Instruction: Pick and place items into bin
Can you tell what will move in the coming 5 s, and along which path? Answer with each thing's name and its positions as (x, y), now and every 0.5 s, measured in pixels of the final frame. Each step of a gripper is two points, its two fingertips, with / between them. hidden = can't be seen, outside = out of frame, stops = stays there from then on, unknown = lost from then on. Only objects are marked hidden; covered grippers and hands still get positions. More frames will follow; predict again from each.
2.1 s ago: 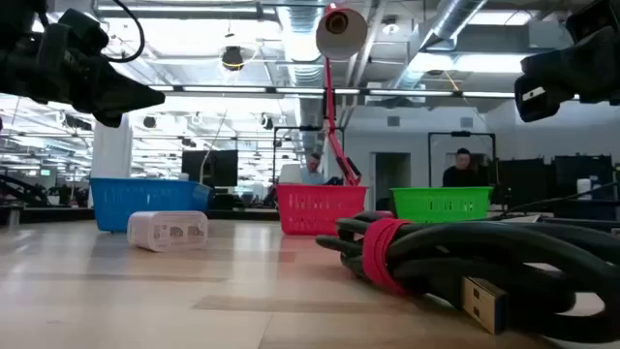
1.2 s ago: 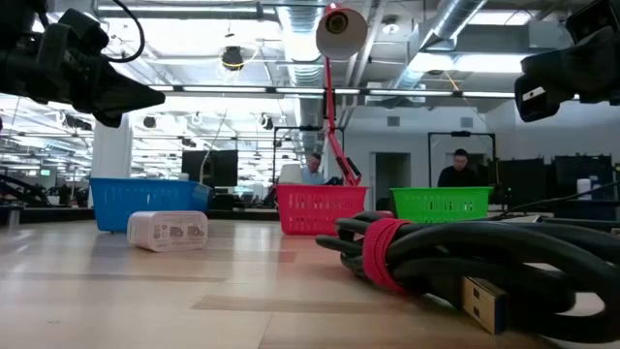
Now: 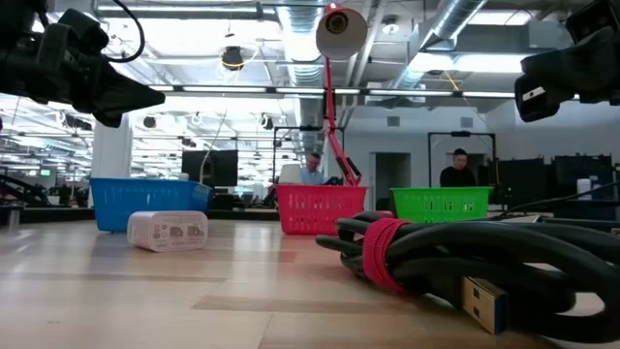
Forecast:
white charger: (168, 231) (168, 231) (168, 231) (168, 231) (168, 231) (168, 231) (168, 231) (170, 231) (173, 231) (185, 181) (191, 126)
robot's left gripper: (164, 101)/(164, 101) (164, 98)/(164, 98) (165, 11)/(165, 11) outside (289, 59)/(287, 49) (252, 135)/(226, 134) (197, 165)/(153, 156) (192, 205)/(131, 205) (197, 234)/(140, 241) (200, 159)/(169, 165) (188, 124)/(169, 129)
robot's right gripper: (523, 65)/(523, 65) (523, 65)/(523, 65) (520, 30)/(520, 30) (527, 24)/(524, 25) (535, 42)/(515, 49) (518, 51)/(500, 61) (518, 55)/(501, 65) (518, 55)/(502, 67) (518, 43)/(502, 57) (518, 49)/(502, 62) (518, 50)/(502, 63)

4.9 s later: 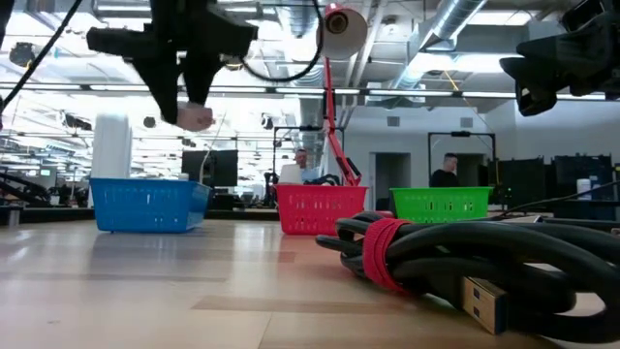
white charger: (191, 116) (194, 167) (177, 190) (165, 212) hidden hidden hidden hidden hidden hidden hidden
robot's left gripper: (192, 116)/(171, 122) (192, 170)/(183, 177) (176, 191)/(167, 199) (175, 193)/(166, 200) (192, 126)/(182, 114) (85, 37)/outside outside outside outside outside outside

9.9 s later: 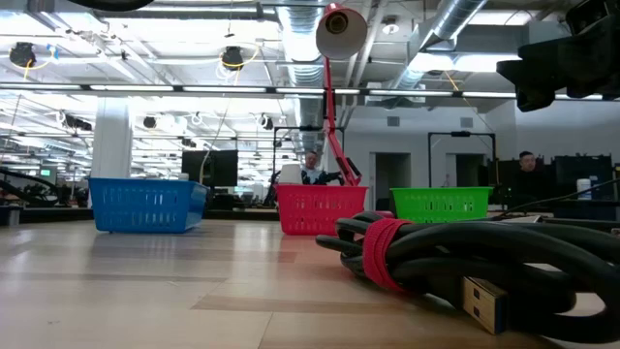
teal charger: hidden hidden hidden hidden (139, 130) (157, 151) (160, 181) (148, 208) (147, 212) hidden hidden
robot's left gripper: outside outside outside outside (153, 127)/(138, 143) (163, 125)/(164, 130) (170, 181)/(169, 182) (155, 223)/(149, 229) (175, 205)/(168, 211) (194, 169)/(191, 176) (238, 89)/(240, 96)
robot's right gripper: (519, 52)/(498, 65) (519, 52)/(498, 65) (519, 53)/(498, 65) (519, 52)/(498, 65) (519, 52)/(498, 65) (519, 52)/(498, 65) (519, 52)/(498, 65) (519, 53)/(498, 65) (519, 51)/(498, 64) (515, 45)/(496, 63) (523, 18)/(506, 41)

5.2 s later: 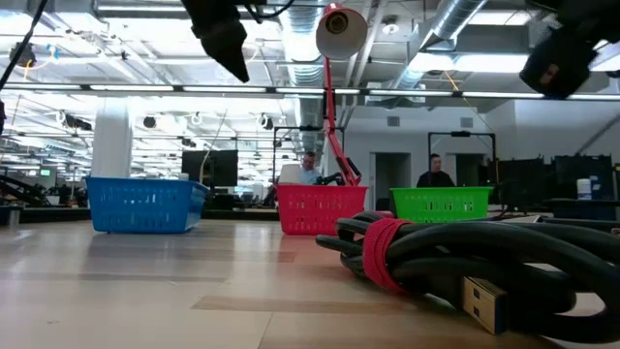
pink charger: hidden hidden hidden hidden hidden hidden (587, 214) (356, 119) (201, 124) (150, 194) (152, 200)
robot's left gripper: (243, 74)/(246, 82) (239, 65)/(245, 75) (240, 64)/(245, 75) (240, 65)/(245, 75) (240, 66)/(245, 76) (241, 66)/(245, 76) (241, 67)/(246, 77) (230, 11)/(238, 19) outside (180, 1)/(187, 3) (185, 3)/(193, 6)
robot's right gripper: (560, 22)/(538, 54) outside outside outside outside outside outside/(614, 238) (305, 73)/(304, 80) (158, 127)/(167, 129) (154, 179)/(164, 178) (153, 159)/(162, 158)

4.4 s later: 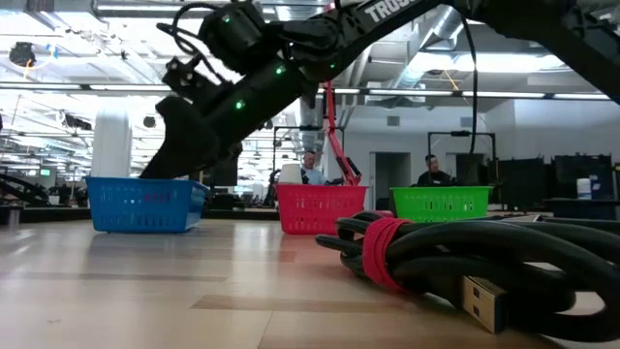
pink charger: (149, 193) (151, 199) (154, 205) (156, 210) stops
black coiled cable with red strap: (484, 274) (484, 274) (484, 274) (484, 274) (484, 274) (488, 273) (496, 270) (505, 268) (408, 146) (340, 145) (324, 173)
robot's left gripper: outside/(186, 1) (185, 3)/(193, 6) (188, 13)/(193, 9) outside (322, 37)/(300, 25) (393, 131)/(338, 124) (425, 201)/(364, 202) (445, 281)/(410, 297) (420, 123)/(420, 123) (322, 162)/(323, 162) (315, 172)/(314, 173)
robot's right gripper: (151, 175)/(162, 174) (156, 175)/(164, 173) (225, 59)/(228, 69) outside outside outside outside stops

